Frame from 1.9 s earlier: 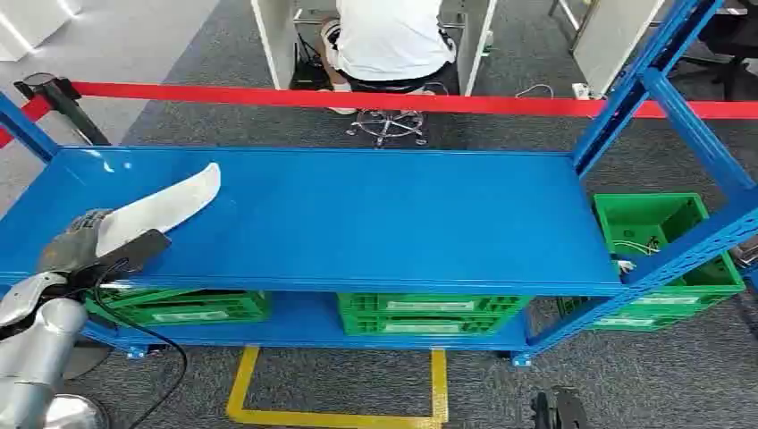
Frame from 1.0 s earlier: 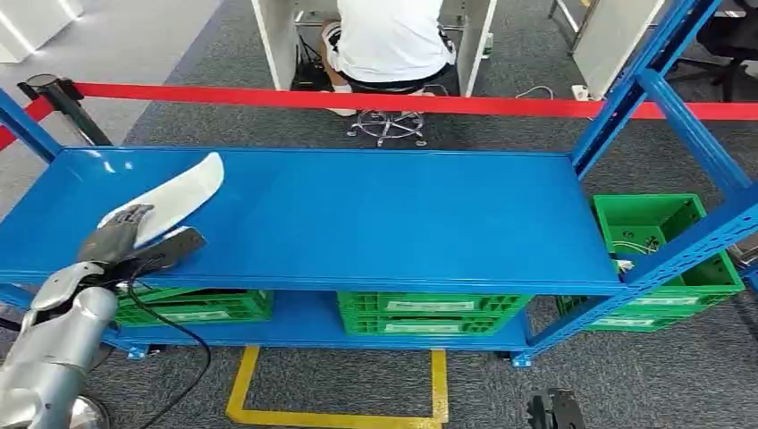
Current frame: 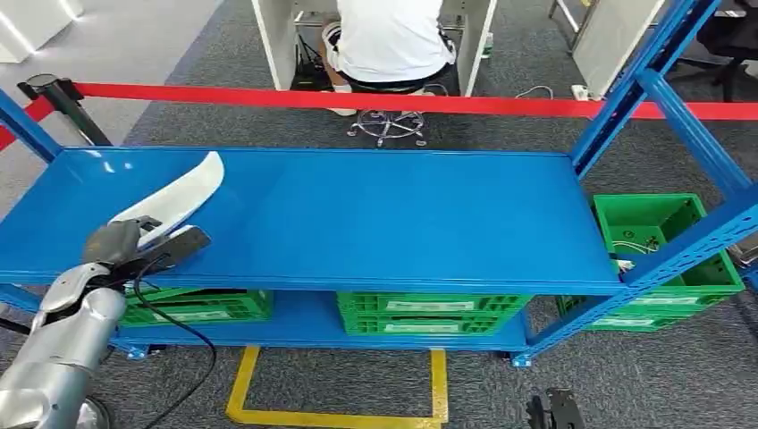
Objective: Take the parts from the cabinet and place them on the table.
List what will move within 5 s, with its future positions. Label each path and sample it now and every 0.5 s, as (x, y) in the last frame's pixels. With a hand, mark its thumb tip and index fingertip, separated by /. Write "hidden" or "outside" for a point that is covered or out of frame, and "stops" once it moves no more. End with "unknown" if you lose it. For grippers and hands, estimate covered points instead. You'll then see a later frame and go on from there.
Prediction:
white curved plastic part: (166, 205) (172, 210) (193, 217) (233, 230) (223, 231) (213, 231) (221, 231) (232, 226) (241, 226) (248, 225) (252, 226)
left robot hand: (169, 236)/(161, 223) (167, 244)/(163, 230) (182, 260)/(175, 243) (220, 288)/(211, 271) (211, 293)/(198, 277) (203, 299)/(185, 283) (210, 300)/(191, 283) (219, 294)/(201, 279) (225, 295)/(208, 279) (231, 293)/(214, 278) (235, 295)/(219, 278)
right robot hand: (528, 406)/(537, 396) (532, 406)/(540, 396) (539, 415)/(548, 389) (551, 395)/(558, 370) (564, 399)/(575, 375) (577, 404)/(592, 380) (593, 410)/(609, 389) (600, 423)/(617, 401) (613, 425)/(633, 403) (616, 427)/(630, 404) (621, 427)/(637, 404)

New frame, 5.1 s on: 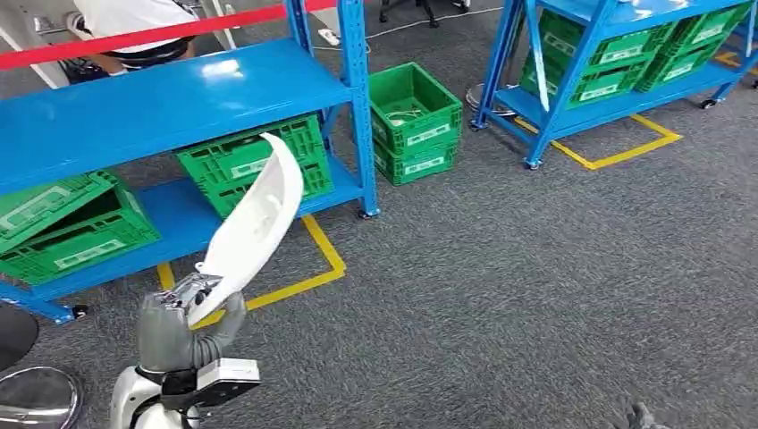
white curved plastic part: (252, 226) (256, 226) (261, 229) (270, 227) (293, 224) (308, 219) (321, 222) (331, 221) (339, 218) (344, 219) (343, 227)
left robot hand: (236, 295)/(220, 279) (239, 293)/(223, 276) (242, 295)/(225, 276) (249, 292)/(231, 273) (269, 288)/(252, 269) (283, 283)/(267, 264) (293, 284)/(277, 265) (301, 283)/(284, 264) (307, 282)/(290, 263) (310, 283)/(294, 263) (309, 288)/(293, 268)

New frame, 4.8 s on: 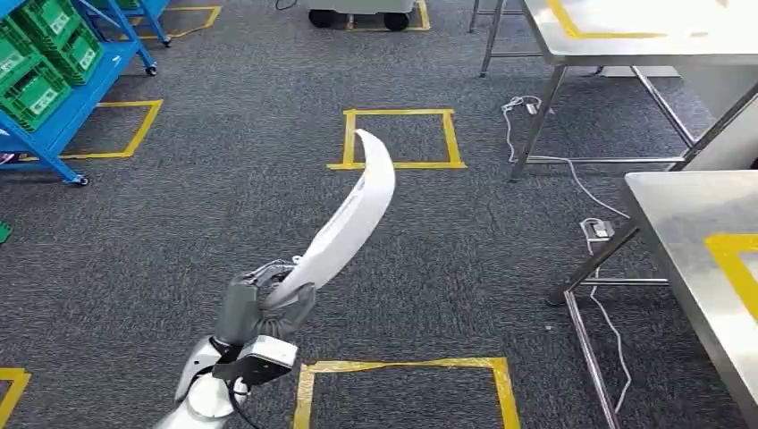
white curved plastic part: (343, 223) (341, 232) (347, 241) (354, 249) (359, 256) (357, 255) (356, 254) stops
left robot hand: (310, 286)/(294, 265) (307, 293)/(291, 271) (311, 297)/(298, 275) (315, 300)/(304, 278) (319, 303)/(309, 281) (318, 303)/(308, 281) stops

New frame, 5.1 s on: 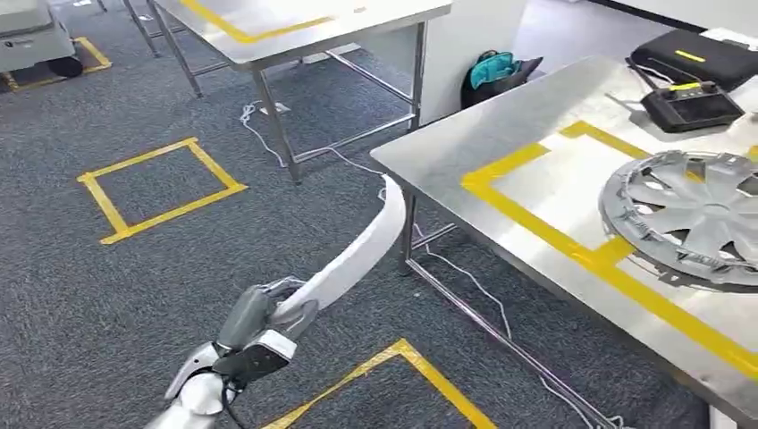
white curved plastic part: (352, 255) (351, 253) (359, 256) (366, 251) (369, 247) (361, 235) (339, 218) (320, 212) (309, 208) stops
left robot hand: (314, 302)/(303, 282) (313, 299)/(302, 279) (319, 301)/(310, 279) (324, 292)/(317, 270) (328, 282)/(323, 260) (324, 269)/(319, 248) (309, 255)/(302, 236) (296, 250)/(286, 231) (288, 245)/(278, 226) stops

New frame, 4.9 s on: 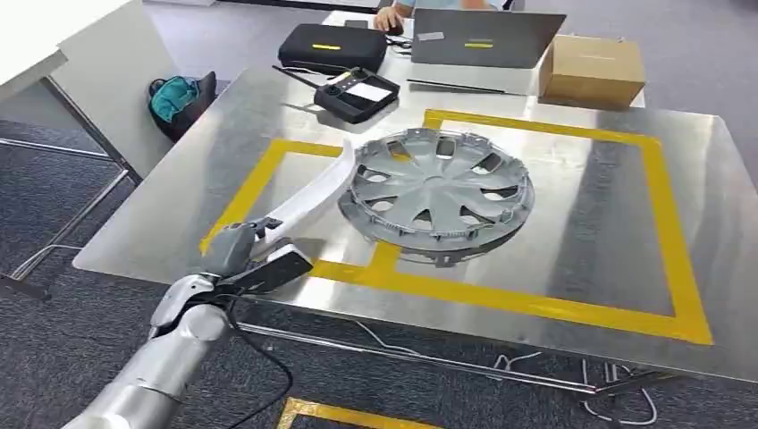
white curved plastic part: (307, 203) (301, 205) (291, 213) (285, 210) (284, 197) (289, 170) (294, 147) (297, 128) (301, 109) (330, 90) (319, 73)
left robot hand: (288, 241)/(280, 222) (280, 245)/(272, 224) (274, 255)/(259, 205) (273, 254)/(250, 202) (253, 265)/(228, 210) (205, 294)/(183, 234) (186, 331)/(166, 273) (185, 374)/(166, 321) (185, 417)/(166, 368) (175, 427)/(163, 409) (187, 427)/(171, 425)
right robot hand: outside outside outside outside outside outside outside outside (584, 427)/(599, 416) (568, 427)/(584, 421) (553, 427)/(568, 415)

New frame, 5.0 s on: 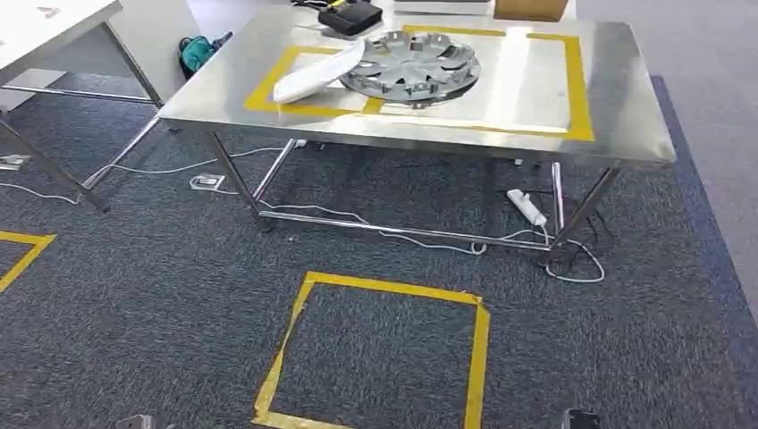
white curved plastic part: (319, 73) (334, 66) (327, 64) (335, 57) (342, 50) (358, 43) (410, 42) (478, 43) (560, 56) (657, 79) (754, 102)
left robot hand: (187, 427)/(171, 425) outside outside outside outside (210, 427)/(192, 418) (207, 427)/(189, 415) (213, 427)/(196, 410) (223, 427)/(206, 408) (229, 427)/(211, 408) (235, 427)/(217, 409)
right robot hand: (553, 427)/(568, 415) (538, 427)/(553, 410) (535, 427)/(551, 408) (531, 427)/(545, 406) (526, 427)/(540, 405) (540, 427)/(555, 414) (550, 427)/(565, 420) (564, 427)/(579, 424) outside outside outside

